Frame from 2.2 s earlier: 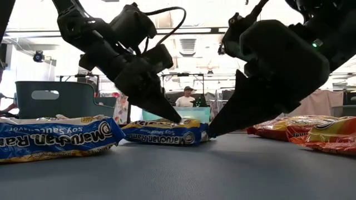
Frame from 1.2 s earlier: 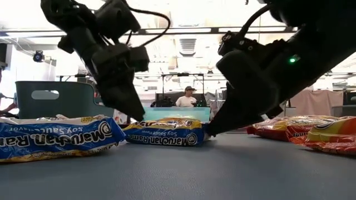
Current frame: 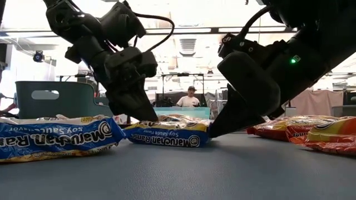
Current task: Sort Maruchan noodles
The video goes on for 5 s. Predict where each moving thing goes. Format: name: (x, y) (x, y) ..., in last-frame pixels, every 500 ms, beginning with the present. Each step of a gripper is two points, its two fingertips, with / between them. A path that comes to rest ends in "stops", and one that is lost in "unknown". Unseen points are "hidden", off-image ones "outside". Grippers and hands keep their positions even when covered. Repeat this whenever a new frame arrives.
blue soy sauce ramen packet: (167, 132) (166, 118) (142, 111) (136, 126) (136, 130) (136, 130) (136, 130) (143, 121) (155, 121) (169, 129) (169, 129)
robot's left gripper: (154, 123)/(155, 120) (157, 108)/(157, 108) (149, 62)/(149, 61) (138, 66)/(138, 66) (124, 112)/(125, 112) (132, 103)/(133, 100) (139, 90)/(140, 85) (139, 87)/(139, 83) (148, 69)/(146, 64) (145, 72)/(143, 67) (144, 72)/(144, 66)
robot's right gripper: (207, 134)/(207, 134) (208, 127)/(208, 127) (212, 90)/(212, 90) (211, 88)/(211, 88) (187, 83)/(187, 84) (163, 91)/(163, 91) (151, 114)/(151, 114) (159, 126)/(159, 126) (196, 112)/(196, 112) (213, 112)/(213, 112) (212, 95)/(212, 95)

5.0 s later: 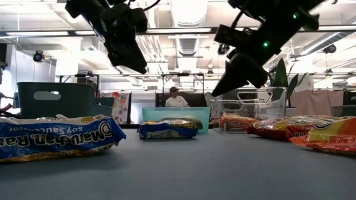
blue soy sauce ramen packet: (169, 129) (169, 129) (169, 129) (173, 130) (156, 133) (156, 133) (156, 133) (156, 133) (156, 133) (156, 133) (159, 132)
robot's left gripper: (144, 72)/(144, 66) (143, 79)/(143, 72) (154, 103)/(156, 101) (157, 125)/(158, 126) (152, 117)/(150, 117) (162, 113)/(162, 114) (153, 94)/(152, 91) (121, 89)/(116, 85) (119, 104)/(110, 102) (135, 107)/(130, 108) (147, 123)/(146, 126)
robot's right gripper: (212, 95)/(212, 95) (199, 84)/(199, 84) (183, 65)/(183, 65) (179, 76)/(179, 76) (192, 84)/(192, 84) (186, 100)/(186, 100) (183, 107)/(183, 107) (184, 106)/(185, 108) (176, 93)/(191, 110) (183, 103)/(200, 117) (187, 110)/(204, 122)

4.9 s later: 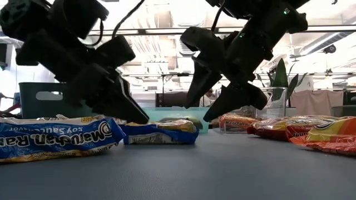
blue soy sauce ramen packet: (159, 132) (159, 130) (158, 131) (156, 131) (153, 130) (146, 126) (139, 123) (136, 120) (132, 118) (133, 121) (138, 133)
blue soy sauce ramen packet: (58, 139) (58, 139) (58, 139) (58, 139) (58, 139) (57, 139) (52, 139) (50, 139) (47, 139) stops
robot's left gripper: (146, 121)/(145, 123) (137, 136)/(136, 139) (135, 138)/(134, 140) (133, 139)/(132, 141) (137, 126)/(135, 127) (142, 99)/(140, 98) (136, 94)/(132, 92) (136, 93)/(132, 92) (137, 104)/(131, 105) (138, 106)/(130, 104) (142, 106)/(127, 100)
robot's right gripper: (186, 108)/(203, 120) (183, 109)/(200, 122) (174, 119)/(191, 132) (164, 122)/(179, 133) (164, 118)/(175, 127) (156, 105)/(167, 116) (152, 102)/(161, 111) (149, 99)/(158, 107) (149, 98)/(150, 98) (148, 96)/(148, 96) (149, 93)/(149, 93)

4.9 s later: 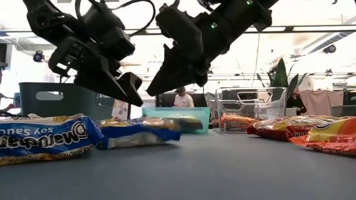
blue soy sauce ramen packet: (138, 133) (138, 133) (138, 133) (138, 133) (138, 133) (137, 133) (135, 133) (133, 133) (126, 129) stops
robot's left gripper: (140, 104)/(125, 99) (138, 109)/(124, 103) (128, 100)/(124, 98) (110, 106)/(110, 106) (104, 124)/(104, 124) (97, 130)/(97, 130) (95, 132)/(95, 132) (97, 131)/(97, 131) (105, 124)/(105, 124) (121, 98)/(120, 97) (126, 111)/(120, 101)
robot's right gripper: (149, 93)/(149, 93) (160, 101)/(160, 101) (161, 106)/(163, 108) (158, 100)/(175, 116) (159, 111)/(189, 135) (155, 109)/(181, 136) (140, 114)/(164, 142) (139, 113)/(158, 136) (146, 122)/(152, 129) (148, 124)/(150, 126) (145, 117)/(146, 119)

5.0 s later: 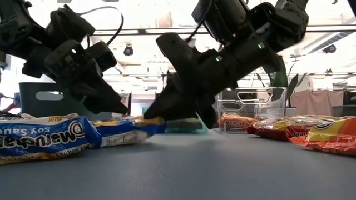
blue soy sauce ramen packet: (124, 131) (120, 125) (116, 117) (116, 116) (117, 116) (119, 81) (118, 49) (102, 57) hidden hidden hidden
robot's left gripper: (126, 111)/(120, 101) (133, 103)/(122, 95) (140, 91)/(122, 86) (130, 104)/(116, 98) (126, 99)/(123, 98) (129, 64)/(126, 61) (126, 9)/(124, 6) (105, 39)/(106, 40) (87, 83)/(88, 84) (84, 93)/(85, 93) (83, 98)/(86, 99)
robot's right gripper: (145, 117)/(146, 119) (141, 106)/(142, 106) (136, 92)/(136, 92) (134, 89)/(134, 89) (133, 84)/(135, 84) (161, 55)/(170, 56) (187, 22)/(194, 23) (192, 10)/(199, 12) (196, 1)/(202, 5) (195, 5)/(202, 8) (195, 7)/(202, 9)

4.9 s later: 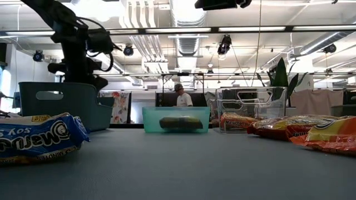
orange ramen packet: (330, 136) (330, 136) (330, 136) (330, 136) (330, 136) (330, 136) (330, 136) (330, 136) (330, 136) (331, 136) (324, 123)
robot's left gripper: (82, 97)/(84, 98) (81, 98)/(87, 101) (93, 85)/(98, 87) (129, 47)/(126, 45) (129, 37)/(125, 36) (127, 37)/(123, 38) (124, 46)/(121, 45) (125, 52)/(122, 52) (127, 59)/(124, 59) (128, 57)/(125, 57) (132, 52)/(129, 51)
robot's right gripper: (195, 7)/(202, 9) (195, 7)/(202, 9) (195, 7)/(202, 10) (186, 20)/(194, 29) (173, 22)/(185, 41) (260, 75)/(277, 78) (313, 96)/(329, 94) outside outside outside outside

